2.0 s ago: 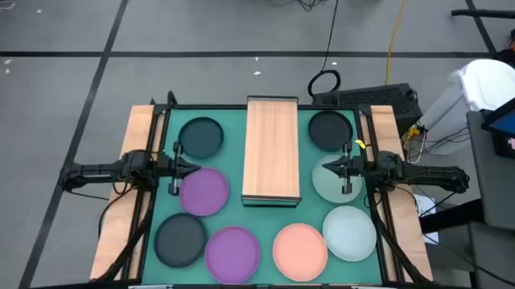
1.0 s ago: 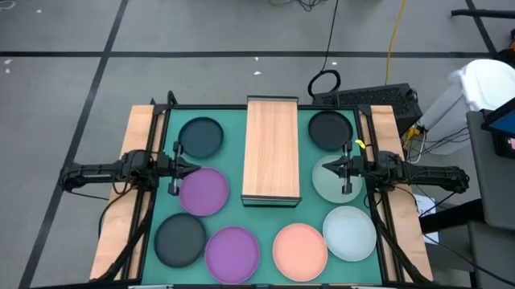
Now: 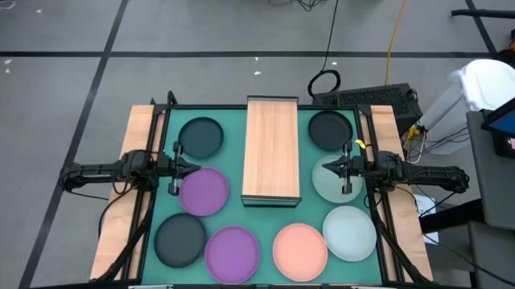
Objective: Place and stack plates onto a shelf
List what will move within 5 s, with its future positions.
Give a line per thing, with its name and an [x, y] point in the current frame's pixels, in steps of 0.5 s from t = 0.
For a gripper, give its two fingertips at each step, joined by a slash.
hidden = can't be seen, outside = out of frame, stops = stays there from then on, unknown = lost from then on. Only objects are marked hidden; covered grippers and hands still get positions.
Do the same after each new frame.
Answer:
robot's left gripper: [201, 169]/[201, 169] [201, 169]/[201, 169] [201, 169]/[201, 169] [201, 169]/[201, 169] [201, 169]/[201, 169] [201, 169]/[201, 169] [201, 169]/[201, 169] [201, 169]/[201, 169] [199, 162]/[199, 162] [198, 142]/[198, 142] [212, 144]/[212, 144]
robot's right gripper: [321, 167]/[321, 167] [321, 167]/[321, 167] [321, 161]/[321, 161] [321, 162]/[321, 162] [322, 166]/[322, 166] [323, 158]/[323, 158] [321, 148]/[321, 148] [315, 151]/[315, 151] [314, 151]/[314, 151] [314, 150]/[314, 150] [312, 137]/[312, 137]

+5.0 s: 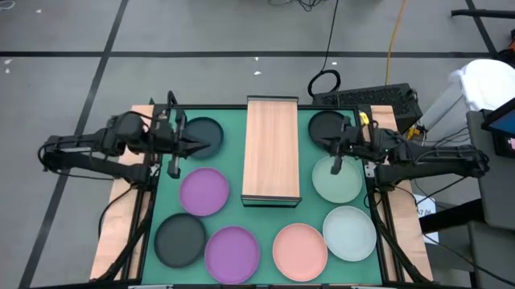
black plate: [330, 130] [330, 130] [330, 130] [330, 130] [330, 130] [330, 130] [330, 130] [328, 131] [323, 132] [324, 126] [331, 117]
robot's left gripper: [212, 144]/[212, 144] [229, 151]/[229, 151] [231, 147]/[231, 147] [232, 148]/[232, 148] [230, 144]/[230, 144] [229, 146]/[229, 146] [229, 146]/[229, 146] [229, 146]/[229, 146] [229, 146]/[229, 146] [228, 147]/[228, 147] [224, 150]/[224, 150]
robot's right gripper: [312, 137]/[312, 137] [316, 128]/[316, 128] [315, 139]/[315, 139] [322, 136]/[322, 136] [323, 135]/[329, 135] [331, 143]/[343, 146] [333, 143]/[342, 149] [339, 146]/[343, 151] [339, 147]/[339, 147] [338, 139]/[338, 140] [345, 135]/[345, 135]

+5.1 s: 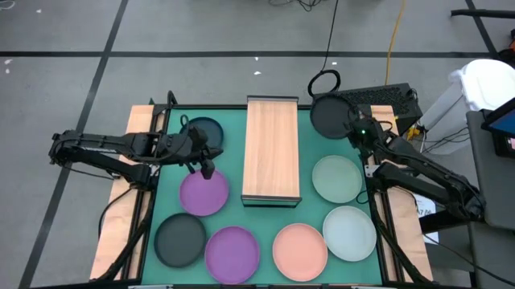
black plate: [333, 116] [339, 93] [329, 79] [300, 84] [277, 106] [270, 115] [270, 120] stops
robot's right gripper: [346, 132]/[346, 132] [353, 111]/[353, 111] [344, 98]/[344, 98] [318, 100]/[318, 100] [298, 116]/[298, 116] [291, 122]/[291, 122] [291, 130]/[291, 130] [293, 130]/[293, 130] [293, 129]/[294, 129] [292, 127]/[294, 128] [292, 123]/[297, 125]

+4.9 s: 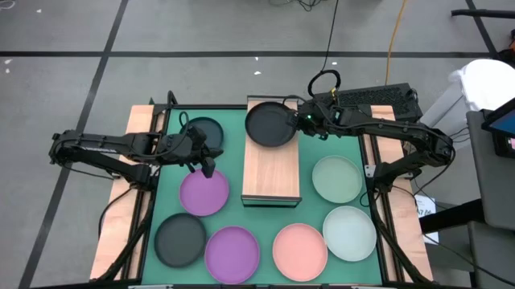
robot's left gripper: [223, 151]/[223, 151] [223, 151]/[223, 151] [223, 151]/[223, 151] [223, 151]/[223, 151] [223, 151]/[223, 151] [223, 151]/[223, 151] [215, 155]/[215, 155] [193, 165]/[195, 166] [180, 179]/[187, 181] [179, 182]/[187, 184] [178, 184]/[186, 185]
robot's right gripper: [292, 123]/[297, 126] [295, 122]/[296, 122] [296, 120]/[297, 120] [293, 118]/[295, 119] [294, 120]/[296, 121] [294, 120]/[297, 121] [298, 114]/[304, 116] [299, 112]/[306, 114] [297, 116]/[305, 117] stops

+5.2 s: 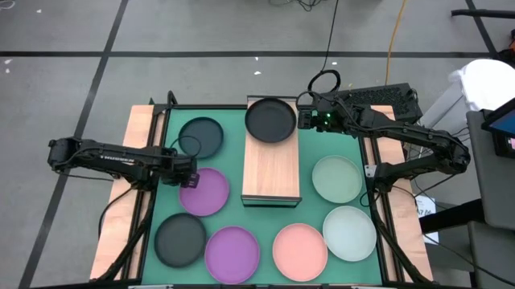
purple plate: [204, 192] [205, 192] [213, 190] [212, 187] [220, 173] [236, 154] [255, 150] [266, 161] [268, 165] stops
robot's left gripper: [179, 185]/[186, 186] [184, 187]/[185, 187] [191, 183]/[191, 184] [188, 181]/[189, 181] [194, 168]/[195, 168] [214, 152]/[215, 152] [237, 152]/[237, 152] [246, 163]/[247, 163] [246, 164]/[247, 164] [245, 167]/[246, 167] [245, 169]/[247, 168]
robot's right gripper: [299, 118]/[306, 119] [300, 119]/[307, 120] [298, 121]/[306, 122] [298, 121]/[306, 122] [298, 121]/[306, 121] [298, 121]/[306, 121] [309, 118]/[316, 118] [320, 116]/[327, 117] stops

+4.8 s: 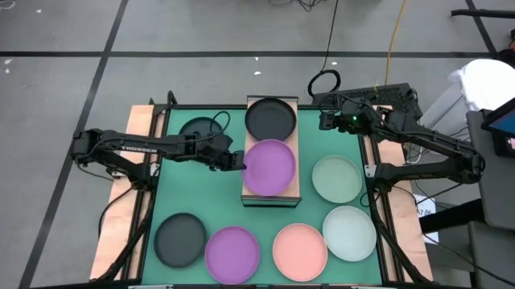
pale green plate: [337, 179] [337, 179] [337, 179] [337, 179] [337, 179] [337, 179] [337, 179] [337, 179] [336, 179] [332, 180] [323, 181]
robot's left gripper: [245, 168]/[246, 168] [244, 169]/[248, 168] [246, 167]/[249, 166] [245, 167]/[249, 167] [239, 161]/[246, 160] [232, 159]/[238, 158] [231, 159]/[238, 158] [231, 159]/[238, 158] [231, 161]/[238, 160] [229, 163]/[236, 162] [227, 163]/[235, 163]
robot's right gripper: [320, 116]/[328, 117] [321, 117]/[328, 117] [321, 119]/[329, 120] [328, 131]/[336, 131] [327, 149]/[335, 151] [336, 157]/[344, 157] [334, 154]/[342, 153] [329, 159]/[340, 153] [331, 160]/[340, 152] [334, 163]/[337, 160] [340, 167]/[340, 167]

